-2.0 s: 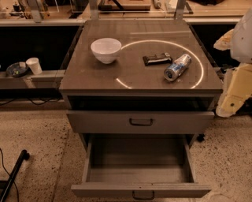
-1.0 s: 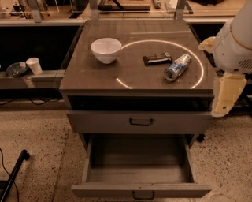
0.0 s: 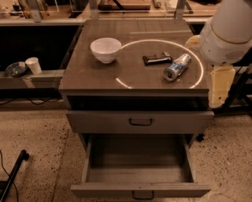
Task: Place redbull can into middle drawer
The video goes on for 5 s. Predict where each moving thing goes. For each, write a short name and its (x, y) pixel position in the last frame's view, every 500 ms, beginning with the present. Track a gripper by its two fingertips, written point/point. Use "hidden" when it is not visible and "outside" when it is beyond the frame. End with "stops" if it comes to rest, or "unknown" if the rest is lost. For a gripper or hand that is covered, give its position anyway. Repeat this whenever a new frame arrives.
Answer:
silver and blue Red Bull can: (178, 67) (178, 67) (178, 67) (178, 67) (178, 67) (178, 67) (178, 67) (175, 67) (177, 65) (186, 69) (197, 81)
robot gripper with yellow fingers: (185, 46)/(214, 107) (174, 46)/(214, 94) (167, 47)/(215, 88) (164, 48)/(214, 84) (162, 47)/(214, 79) (159, 53)/(209, 74) (156, 61)/(198, 75) (160, 69)/(180, 77) (165, 66)/(180, 77) (173, 66)/(185, 80) (184, 73)/(193, 91)

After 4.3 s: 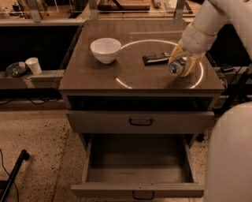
silver and blue Red Bull can: (182, 64) (193, 77) (204, 90) (207, 101) (199, 102) (187, 112) (174, 125) (160, 139) (152, 144) (142, 147) (131, 151)
robot gripper with yellow fingers: (169, 64)/(183, 76) (180, 71)/(190, 87) (191, 78)/(197, 98) (195, 86)/(198, 108) (189, 88)/(189, 108) (179, 98)/(178, 117) (167, 110)/(166, 129) (155, 124)/(153, 142) (148, 128)/(145, 147) (138, 135)/(135, 151) (128, 141)/(125, 155)

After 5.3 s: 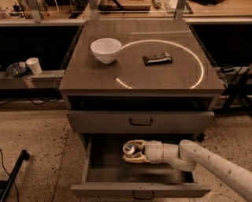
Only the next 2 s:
silver and blue Red Bull can: (129, 153) (123, 157) (120, 159) stops
robot gripper with yellow fingers: (126, 143)/(123, 157) (120, 147)/(118, 161) (118, 150)/(116, 164) (118, 150)/(115, 166) (119, 145)/(115, 170)

